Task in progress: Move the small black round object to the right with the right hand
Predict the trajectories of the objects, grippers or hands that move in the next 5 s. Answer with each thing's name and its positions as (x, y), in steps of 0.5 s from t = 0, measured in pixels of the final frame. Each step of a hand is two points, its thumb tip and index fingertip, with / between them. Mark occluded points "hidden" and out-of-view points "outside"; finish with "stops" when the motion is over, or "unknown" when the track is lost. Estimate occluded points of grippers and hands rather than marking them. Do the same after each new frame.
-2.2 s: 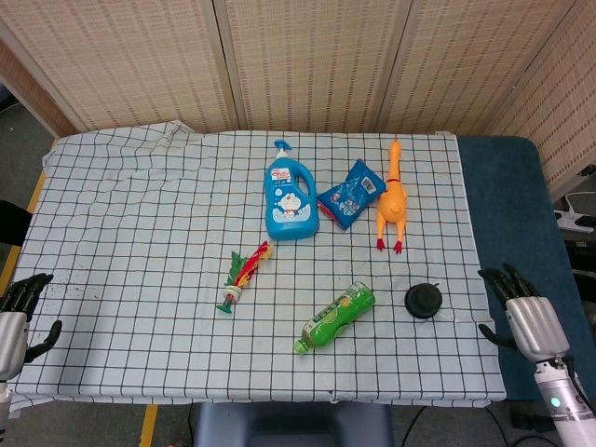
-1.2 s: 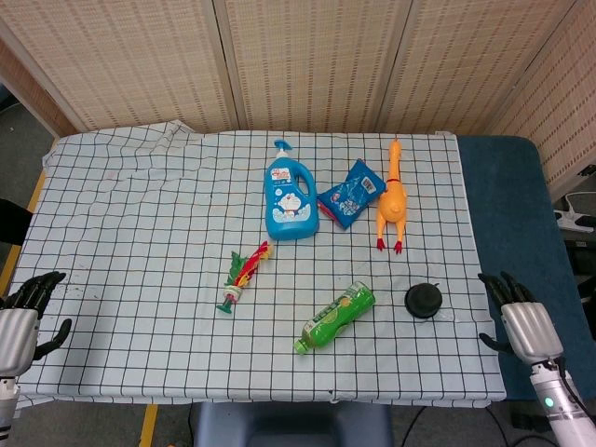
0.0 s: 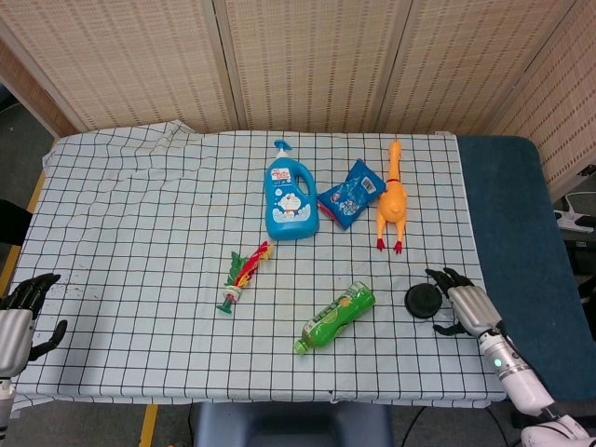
black round dice cup cover: (424, 300) (424, 300) (424, 300) (424, 300) (424, 300) (424, 298) (424, 284) (440, 267) (447, 267) (450, 267) (459, 268)
black round base with dice: (422, 301) (422, 301) (422, 301) (422, 301) (422, 301) (423, 299) (422, 285) (437, 268) (443, 268) (447, 268) (456, 269)
right robot hand: (434, 326)/(426, 270) (426, 324)/(417, 269) (429, 322)/(421, 267) (427, 324)/(418, 270) (422, 320)/(413, 267) (421, 317)/(414, 278) (418, 304)/(416, 266) (430, 286)/(433, 246) (436, 286)/(441, 245) (439, 287)/(444, 246) (449, 288)/(452, 248)

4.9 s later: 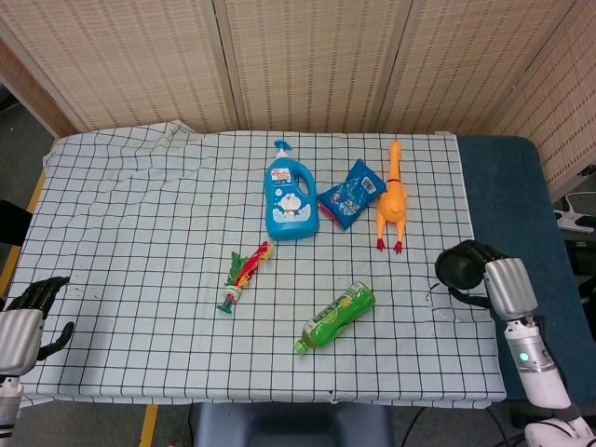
black round dice cup cover: (459, 268) (459, 268) (431, 279) (476, 259) (443, 276) (454, 278) stops
black round base with dice: (456, 269) (456, 269) (429, 280) (474, 260) (440, 277) (451, 279) (453, 280) (451, 282) stops
right robot hand: (449, 289)/(453, 248) (449, 288)/(451, 249) (424, 301)/(421, 260) (469, 281)/(468, 242) (433, 296)/(434, 257) (448, 298)/(446, 260) (451, 298)/(448, 261) (452, 298)/(449, 262) (456, 295)/(452, 261) (459, 296)/(456, 263) (459, 294)/(457, 264)

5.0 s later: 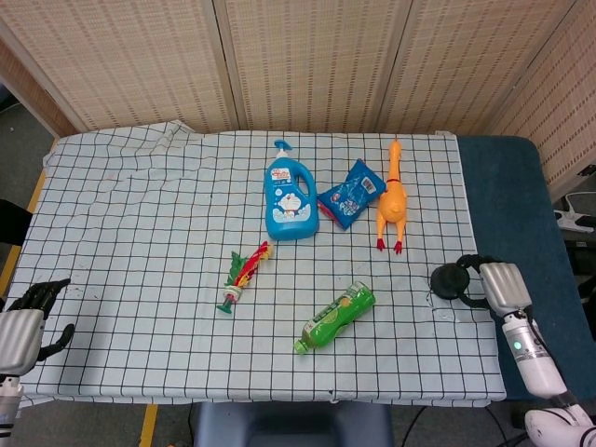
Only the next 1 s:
black round dice cup cover: (450, 280) (492, 288) (498, 299)
right robot hand: (459, 294)/(457, 264) (499, 304)/(501, 271) (508, 315)/(506, 265)

